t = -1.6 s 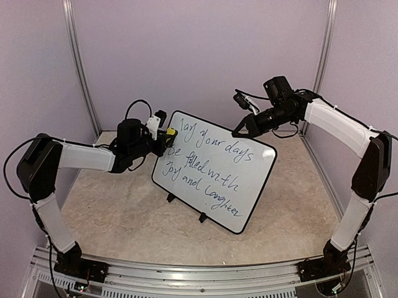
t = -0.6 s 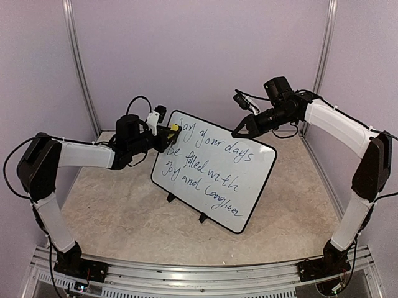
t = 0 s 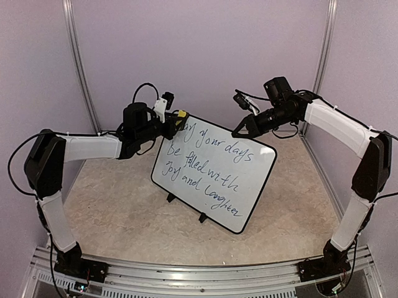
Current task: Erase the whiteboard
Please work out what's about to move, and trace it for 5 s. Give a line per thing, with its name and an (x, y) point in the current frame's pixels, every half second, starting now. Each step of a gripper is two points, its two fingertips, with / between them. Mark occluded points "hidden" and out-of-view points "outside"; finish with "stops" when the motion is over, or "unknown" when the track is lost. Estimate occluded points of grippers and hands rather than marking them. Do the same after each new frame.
yellow and black eraser: (181, 120) (182, 120) (182, 122) (180, 137) (180, 139) (184, 136) (188, 130) (185, 134) (187, 131) (188, 138) (188, 139)
robot's left gripper: (180, 117)/(185, 120) (176, 134)/(181, 136) (181, 116)/(186, 118) (179, 135)/(184, 137) (178, 139)/(183, 141) (180, 127)/(186, 129) (184, 136)/(190, 137) (183, 128)/(189, 130) (185, 130)/(191, 132) (186, 136)/(192, 138) (186, 131)/(192, 132)

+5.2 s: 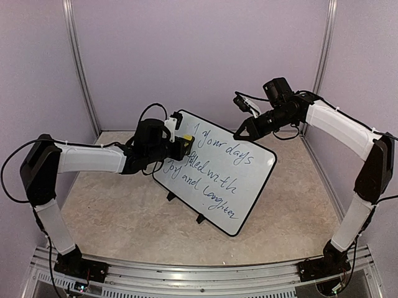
yellow and black eraser: (187, 145) (185, 147) (187, 143) (196, 131) (193, 139) (194, 131) (198, 142) (199, 152) (206, 138) (207, 134) (206, 134)
robot's left gripper: (185, 142)/(191, 144) (182, 147)/(188, 148) (183, 141)/(189, 143) (195, 127)/(201, 128) (190, 139)/(195, 140) (192, 126)/(198, 127) (195, 139)/(201, 141) (197, 149)/(203, 151) (203, 136)/(210, 138) (197, 146)/(203, 148) (206, 130)/(212, 131)

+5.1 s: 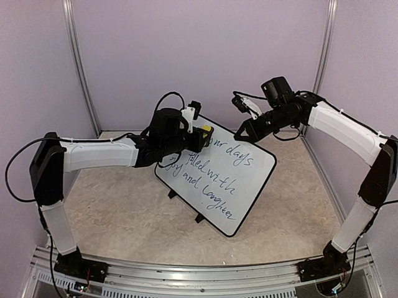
yellow and black eraser: (206, 136) (195, 153) (203, 146) (209, 147) (206, 154) (205, 149) (193, 154) (198, 159) (195, 149) (209, 152) (213, 147)
robot's left gripper: (204, 133)/(210, 135) (193, 152)/(199, 153) (203, 141)/(209, 142) (205, 150)/(211, 152) (206, 145)/(212, 147) (204, 144)/(210, 145) (187, 155)/(194, 156) (197, 155)/(204, 157) (192, 148)/(199, 149) (205, 150)/(212, 151) (210, 143)/(217, 145)

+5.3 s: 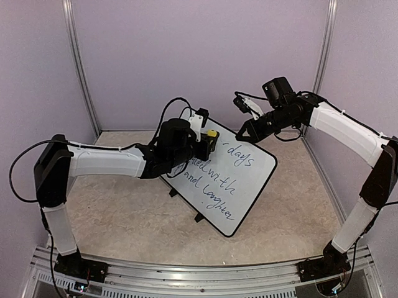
yellow and black eraser: (211, 141) (219, 151) (216, 144) (223, 141) (217, 142) (222, 152) (231, 155) (237, 156) (226, 159) (215, 162) (208, 163)
robot's left gripper: (210, 138)/(216, 140) (220, 151)/(227, 155) (209, 138)/(216, 140) (226, 138)/(234, 141) (214, 138)/(221, 140) (221, 148)/(228, 150) (228, 151)/(235, 154) (240, 156)/(247, 160) (229, 159)/(236, 162) (207, 158)/(214, 160) (205, 158)/(213, 160)

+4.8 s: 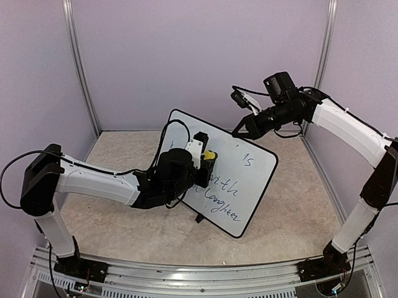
yellow and black eraser: (208, 163) (207, 162) (206, 162) (206, 161) (213, 155) (224, 152) (228, 153) (228, 150) (232, 160) (236, 161) (236, 153)
robot's left gripper: (205, 158)/(212, 161) (204, 157)/(211, 160) (203, 157)/(210, 159) (202, 157)/(209, 159) (216, 144)/(224, 147) (218, 145)/(225, 148) (230, 153)/(237, 157) (226, 145)/(233, 148) (230, 156)/(237, 160) (232, 157)/(240, 160) (232, 147)/(240, 150)
robot's right gripper: (233, 134)/(233, 134) (229, 135)/(232, 133) (225, 137)/(228, 136) (224, 136)/(225, 136) (223, 135)/(224, 135) (225, 136)/(225, 136) (222, 135)/(223, 135) (223, 134)/(224, 134) stops

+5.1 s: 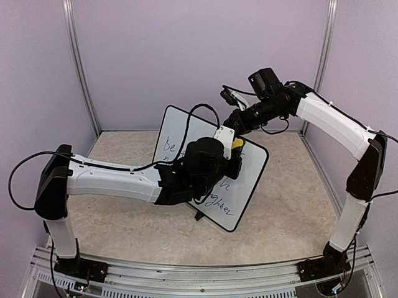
yellow and black eraser: (236, 150) (235, 159) (231, 172) (236, 169) (230, 170) (219, 173) (208, 176) (173, 162) (156, 144) (159, 148) (162, 153)
robot's left gripper: (232, 145)/(240, 148) (231, 155)/(239, 159) (227, 170)/(234, 174) (233, 163)/(240, 167) (236, 156)/(243, 160) (234, 158)/(241, 162) (211, 172)/(218, 175) (161, 161)/(167, 161) (155, 141)/(160, 142) (159, 143)/(164, 145) (160, 149)/(166, 152)

